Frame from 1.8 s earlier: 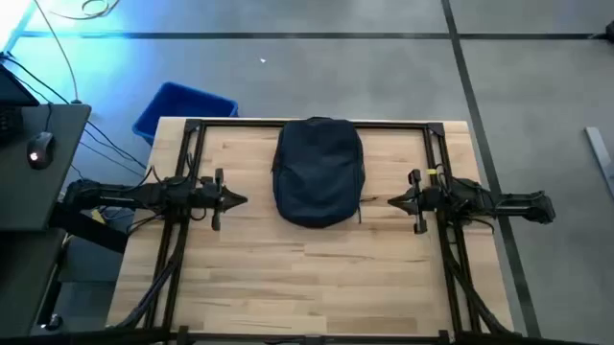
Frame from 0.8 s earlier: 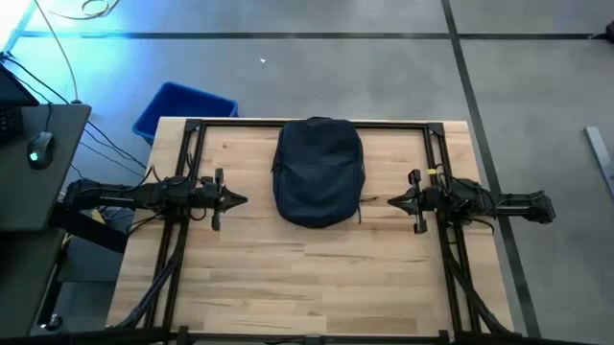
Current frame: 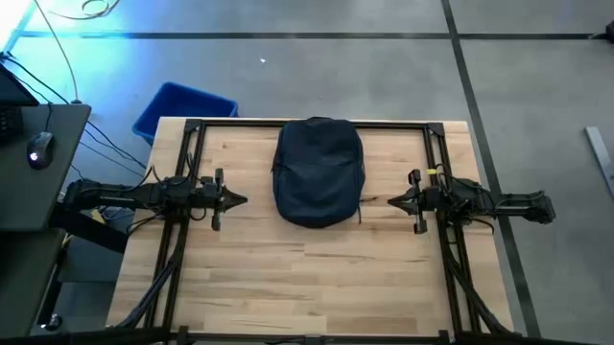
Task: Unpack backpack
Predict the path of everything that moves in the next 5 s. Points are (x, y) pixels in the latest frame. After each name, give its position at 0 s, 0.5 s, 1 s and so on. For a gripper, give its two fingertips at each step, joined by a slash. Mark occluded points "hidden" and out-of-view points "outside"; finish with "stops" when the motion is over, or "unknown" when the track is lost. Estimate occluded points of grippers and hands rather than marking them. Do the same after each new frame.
navy blue backpack: (319, 172) (319, 172) (319, 172) (319, 172) (319, 172) (319, 173) (320, 175) (321, 177) (318, 196) (314, 216) (310, 235)
robot's left gripper: (248, 201)/(248, 201) (248, 201)/(248, 201) (248, 201)/(248, 201) (248, 197)/(248, 197) (248, 197)/(248, 197) (248, 197)/(248, 197) (248, 197)/(248, 197) (246, 190)/(246, 190) (227, 166)/(227, 166) (227, 163)/(227, 163) (245, 181)/(245, 181)
robot's right gripper: (387, 201)/(387, 201) (387, 201)/(387, 201) (406, 173)/(406, 173) (389, 156)/(389, 156) (342, 181)/(342, 181) (315, 216)/(315, 209) (313, 225)/(313, 211) (319, 221)/(319, 221) (299, 185)/(299, 184) (302, 175)/(302, 175) (348, 192)/(348, 192)

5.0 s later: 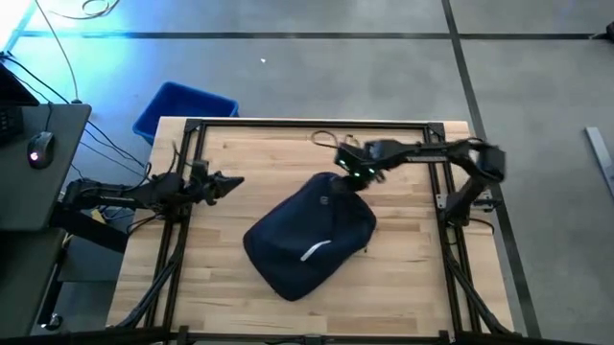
navy blue backpack: (310, 235) (315, 228) (319, 221) (311, 220) (306, 219) (309, 222) (313, 226) (313, 226) (313, 226) (315, 223) (318, 220)
robot's left gripper: (245, 181)/(245, 181) (252, 211)/(252, 211) (257, 223)/(257, 223) (275, 203)/(275, 203) (275, 146)/(275, 146) (285, 229)/(285, 229) (310, 272)/(310, 273) (325, 282)/(328, 288) (324, 273)/(328, 279) (328, 267)/(329, 269) (318, 270)/(318, 270)
robot's right gripper: (348, 192)/(348, 192) (358, 190)/(358, 190) (354, 183)/(354, 183) (351, 200)/(351, 200) (351, 227)/(351, 227) (361, 235)/(364, 229) (371, 268)/(365, 254) (348, 278)/(345, 264) (342, 270)/(342, 270) (337, 272)/(337, 272) (346, 272)/(346, 272)

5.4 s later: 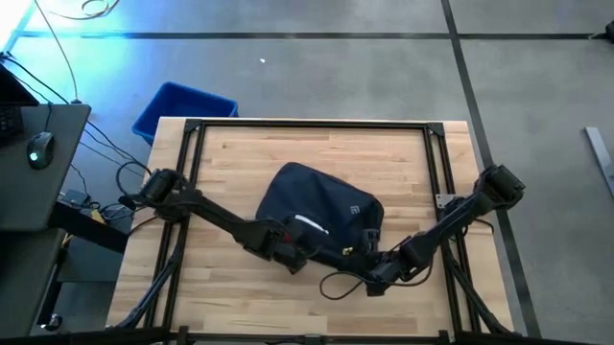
navy blue backpack: (319, 217) (329, 214) (327, 216) (328, 216) (328, 217) (329, 217) (332, 218) (334, 219) (339, 221) stops
robot's left gripper: (291, 242)/(291, 242) (289, 250)/(289, 250) (302, 257)/(302, 257) (315, 251)/(315, 251) (308, 249)/(308, 249) (287, 257)/(287, 257) (310, 264)/(312, 266) (314, 262)/(315, 263) (298, 259)/(298, 259) (274, 256)/(274, 256) (316, 273)/(317, 274)
robot's right gripper: (356, 263)/(356, 263) (376, 248)/(376, 248) (390, 234)/(388, 225) (342, 260)/(337, 241) (326, 258)/(324, 247) (333, 252)/(333, 252) (332, 253)/(332, 253) (332, 254)/(332, 254) (337, 258)/(337, 258) (342, 259)/(342, 259) (337, 260)/(337, 260)

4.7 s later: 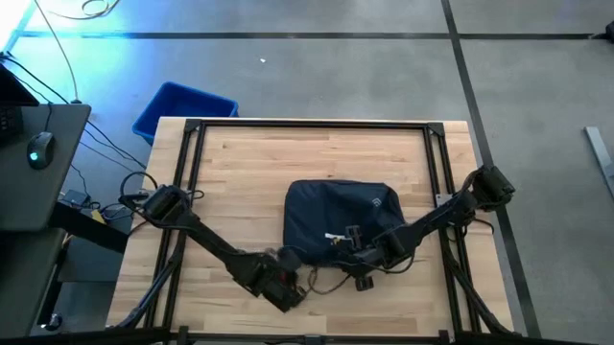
navy blue backpack: (342, 224) (342, 224) (342, 224) (342, 224) (344, 224) (346, 224) (347, 224) (342, 224) (305, 206) (293, 209) (293, 209)
robot's left gripper: (299, 275)/(299, 275) (314, 271)/(318, 276) (308, 260)/(314, 265) (308, 261)/(312, 267) (313, 251)/(316, 255) (315, 253)/(319, 258) (305, 250)/(305, 250) (279, 266)/(279, 266) (282, 278)/(282, 278) (294, 270)/(294, 270) (300, 272)/(300, 272)
robot's right gripper: (340, 260)/(340, 260) (337, 260)/(337, 260) (337, 260)/(337, 260) (336, 261)/(336, 261) (336, 261)/(336, 261) (336, 261)/(336, 261) (337, 262)/(337, 262) (342, 261)/(342, 261) (334, 223)/(333, 223) (339, 236)/(334, 225) (313, 267)/(306, 255)

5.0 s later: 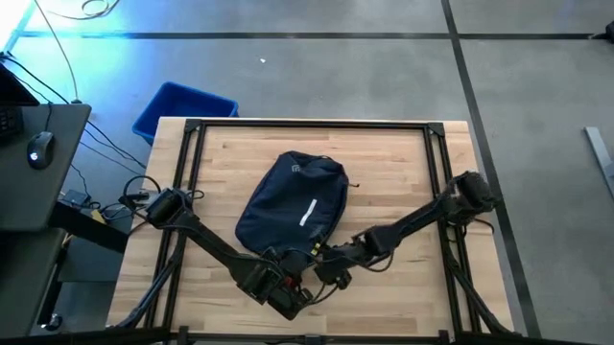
navy blue backpack: (293, 209) (297, 210) (302, 210) (308, 206) (312, 206) (316, 209) (319, 213) (320, 213) (321, 213) (326, 220) (325, 227)
robot's left gripper: (300, 272)/(300, 272) (281, 260)/(281, 260) (251, 260)/(251, 260) (280, 268)/(280, 268) (314, 255)/(314, 255) (324, 253)/(324, 253) (324, 252)/(324, 252) (327, 251)/(327, 251) (300, 244)/(300, 244) (258, 225)/(258, 225) (250, 214)/(250, 214)
robot's right gripper: (313, 267)/(306, 255) (314, 262)/(314, 261) (339, 250)/(339, 250) (364, 214)/(364, 214) (361, 237)/(358, 224) (347, 264)/(342, 247) (362, 265)/(359, 246) (325, 276)/(322, 260) (333, 262)/(333, 262) (359, 263)/(359, 263) (352, 273)/(352, 273)

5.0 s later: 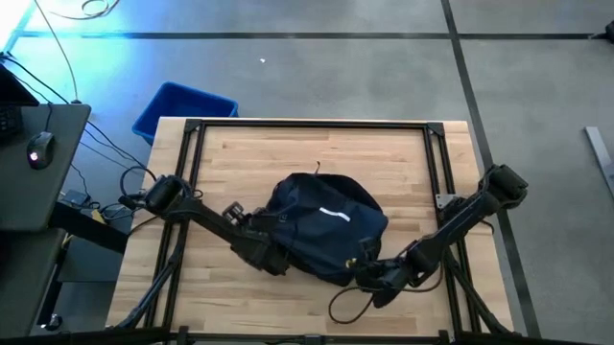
navy blue backpack: (325, 227) (315, 219) (311, 216) (309, 215) (309, 215) (308, 209) (307, 198) (306, 183) (312, 174) (318, 182) (319, 192)
robot's left gripper: (250, 214)/(250, 214) (239, 184)/(240, 185) (243, 206)/(248, 212) (297, 256)/(300, 261) (314, 242)/(316, 248) (287, 178)/(291, 181) (251, 130)/(255, 133) (250, 123)/(253, 126) (276, 145)/(278, 149) (269, 146)/(272, 149) (293, 153)/(295, 157)
robot's right gripper: (352, 273)/(352, 273) (322, 269)/(319, 261) (348, 260)/(340, 247) (354, 233)/(354, 232) (331, 189)/(331, 189) (314, 145)/(314, 145) (303, 122)/(303, 122) (308, 90)/(308, 90) (315, 80)/(321, 78) (325, 91)/(334, 85) (342, 83)/(352, 80)

